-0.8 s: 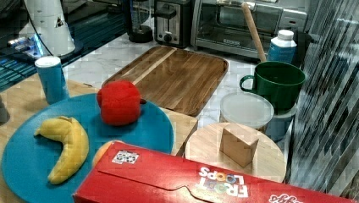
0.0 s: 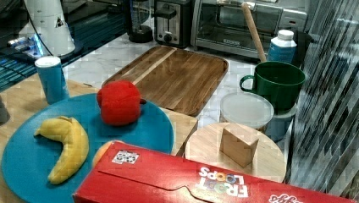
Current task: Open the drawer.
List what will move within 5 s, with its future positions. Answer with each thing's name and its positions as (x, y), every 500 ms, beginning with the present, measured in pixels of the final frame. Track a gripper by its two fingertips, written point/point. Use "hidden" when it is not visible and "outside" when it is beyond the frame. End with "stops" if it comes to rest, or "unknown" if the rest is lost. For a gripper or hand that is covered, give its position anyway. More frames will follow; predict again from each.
wooden drawer with black handle: (109, 128) (109, 128) (109, 128) (109, 128) (109, 128) (109, 128) (109, 128) (109, 128) (109, 128) (109, 128) (118, 118)
black robot gripper: outside outside (144, 22)/(172, 11) (141, 36)/(168, 24) (136, 59)/(162, 46) (131, 80)/(157, 67) (126, 92)/(154, 81) (122, 98)/(151, 89) (118, 100)/(149, 93) (115, 102)/(146, 97) (127, 95)/(155, 90)

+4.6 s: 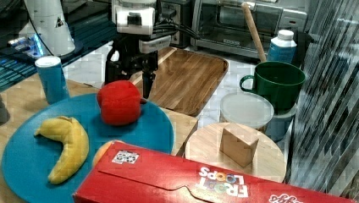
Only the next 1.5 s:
wooden drawer with black handle: (109, 128) (121, 116) (132, 104) (143, 92)
black robot gripper: (114, 103)/(146, 98) (130, 93)/(158, 88) (146, 84)/(169, 79) (162, 75)/(181, 69)

